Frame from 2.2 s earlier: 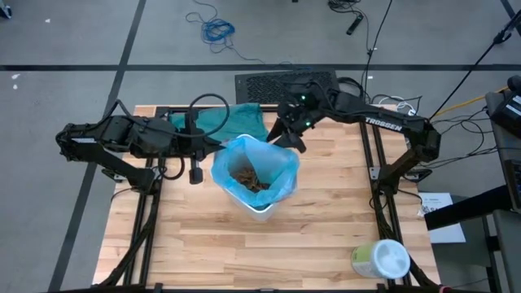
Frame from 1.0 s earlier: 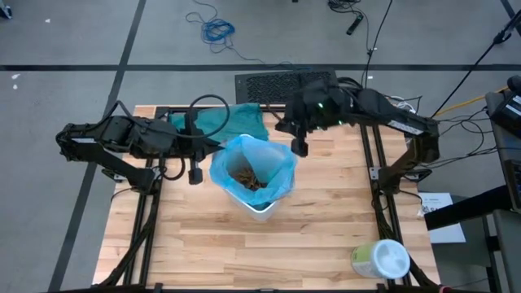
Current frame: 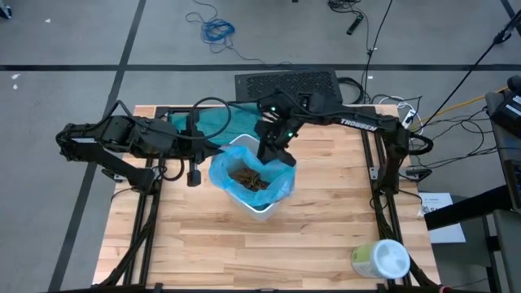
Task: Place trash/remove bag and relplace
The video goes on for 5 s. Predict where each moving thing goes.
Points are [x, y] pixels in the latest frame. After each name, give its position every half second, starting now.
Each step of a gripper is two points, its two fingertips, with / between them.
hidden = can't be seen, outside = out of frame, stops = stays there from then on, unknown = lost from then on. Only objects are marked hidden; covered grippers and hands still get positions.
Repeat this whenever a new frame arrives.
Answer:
robot's left gripper: [226, 150]/[226, 150] [226, 148]/[226, 148] [226, 148]/[226, 148] [226, 149]/[226, 149] [225, 150]/[225, 150] [225, 142]/[225, 142] [223, 136]/[223, 136] [228, 144]/[228, 144] [226, 144]/[226, 144] [223, 145]/[223, 146] [218, 139]/[220, 151]
robot's right gripper: [257, 164]/[257, 164] [269, 152]/[269, 152] [275, 138]/[275, 135] [270, 152]/[265, 146] [278, 167]/[271, 164] [268, 135]/[268, 135] [265, 141]/[265, 141] [235, 153]/[235, 137] [232, 142]/[232, 141] [233, 146]/[233, 146] [236, 148]/[236, 148]

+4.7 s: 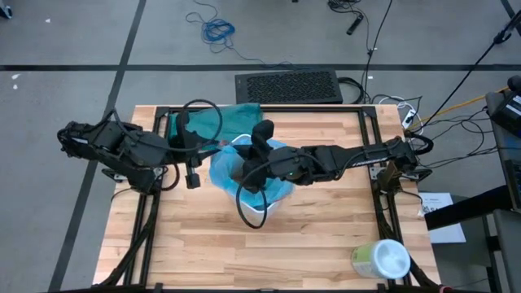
robot's left gripper: [221, 143]/[222, 149] [219, 133]/[221, 145] [229, 141]/[230, 152] [235, 142]/[235, 148] [234, 142]/[234, 143] [230, 141]/[231, 151] [233, 149]/[233, 152] [226, 137]/[226, 137] stops
robot's right gripper: [234, 147]/[234, 147] [236, 148]/[236, 148] [236, 149]/[236, 149] [237, 149]/[237, 149] [237, 150]/[237, 150] [238, 151]/[238, 151] [238, 151]/[238, 151] [238, 147]/[238, 147] [243, 147]/[243, 142] [274, 169]/[273, 158] [281, 191]/[279, 183]

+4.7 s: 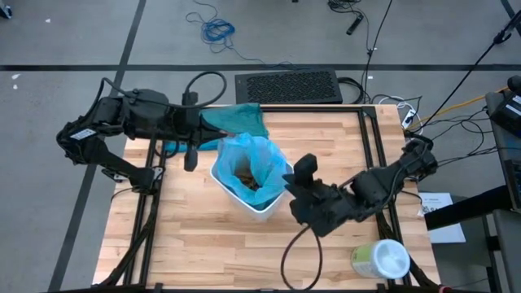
robot's left gripper: [227, 134]/[227, 134] [229, 135]/[229, 135] [238, 148]/[238, 148] [246, 160]/[246, 160] [245, 160]/[245, 160] [246, 160]/[246, 160] [246, 160]/[246, 160] [246, 160]/[246, 160] [246, 157]/[246, 157] [246, 163]/[245, 167] [250, 157]/[248, 170]
robot's right gripper: [285, 185]/[284, 176] [277, 183]/[275, 176] [256, 166]/[256, 166] [257, 150]/[257, 150] [258, 155]/[259, 148] [268, 163]/[270, 148] [276, 184]/[275, 174] [265, 165]/[265, 163] [260, 168]/[260, 168] [256, 161]/[256, 161] [255, 162]/[255, 162]

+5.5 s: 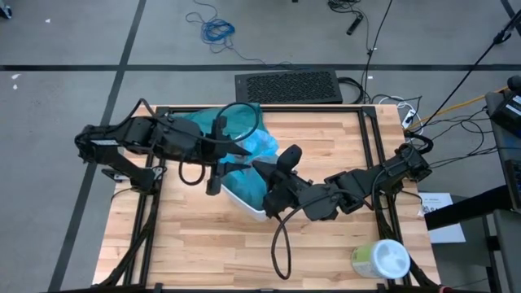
blue plastic trash bag: [252, 169] [252, 168] [250, 165] [248, 164] [247, 163] [245, 162] [243, 161] [243, 161] [243, 161] [244, 164] [246, 168]
robot's left gripper: [251, 156]/[251, 166] [252, 158]/[252, 158] [248, 155]/[248, 155] [248, 154]/[248, 154] [247, 149]/[247, 149] [244, 151]/[244, 154] [230, 131]/[231, 145] [212, 115]/[217, 126] [216, 107]/[221, 118] [231, 134]/[231, 135] [233, 156]/[233, 157]
robot's right gripper: [254, 162]/[254, 162] [254, 159]/[254, 158] [271, 161]/[275, 149] [251, 165]/[255, 154] [241, 170]/[244, 159] [240, 165]/[242, 160] [242, 159]/[242, 159] [242, 160]/[242, 160] [242, 160]/[242, 160] [242, 158]/[242, 158] [243, 152]/[243, 152]

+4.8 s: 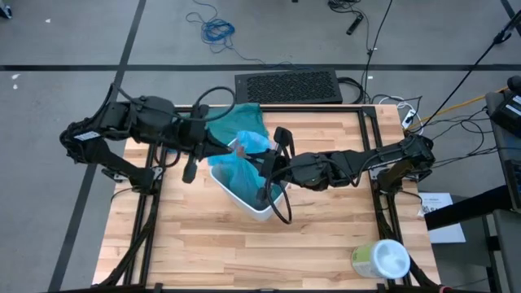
robot's left gripper: [231, 152]/[231, 152] [239, 148]/[238, 155] [240, 140]/[239, 153] [214, 125]/[215, 137] [223, 138]/[224, 149] [227, 144]/[227, 156] [228, 148]/[227, 160] [232, 149]/[231, 161] [240, 154]/[238, 166] [242, 151]/[241, 164] [249, 149]/[249, 154]
robot's right gripper: [244, 154]/[244, 154] [243, 151]/[243, 151] [243, 152]/[243, 152] [243, 152]/[243, 152] [244, 152]/[244, 152] [243, 156]/[243, 156] [243, 164]/[243, 164] [238, 164]/[238, 164] stops

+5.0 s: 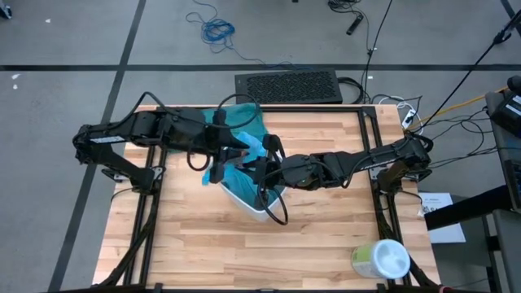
blue plastic trash bag: [245, 170] [244, 170] [244, 170] [244, 170] [244, 169] [244, 168] [243, 166] [242, 163] [241, 160] stops
robot's left gripper: [249, 149]/[249, 154] [241, 151]/[240, 151] [237, 151]/[236, 160] [239, 143]/[239, 155] [247, 150]/[247, 153] [239, 135]/[239, 135] [235, 125]/[235, 125] [235, 115]/[235, 115] [225, 105]/[225, 106] [227, 103]/[227, 103] [228, 101]/[228, 101]
robot's right gripper: [236, 166]/[236, 166] [237, 166]/[237, 166] [237, 166]/[237, 166] [237, 166]/[237, 166] [237, 166]/[237, 166] [235, 164]/[235, 164] [231, 159]/[236, 145] [261, 147]/[273, 125] [250, 164]/[256, 143] [225, 159]/[227, 140] [211, 153]/[211, 149]

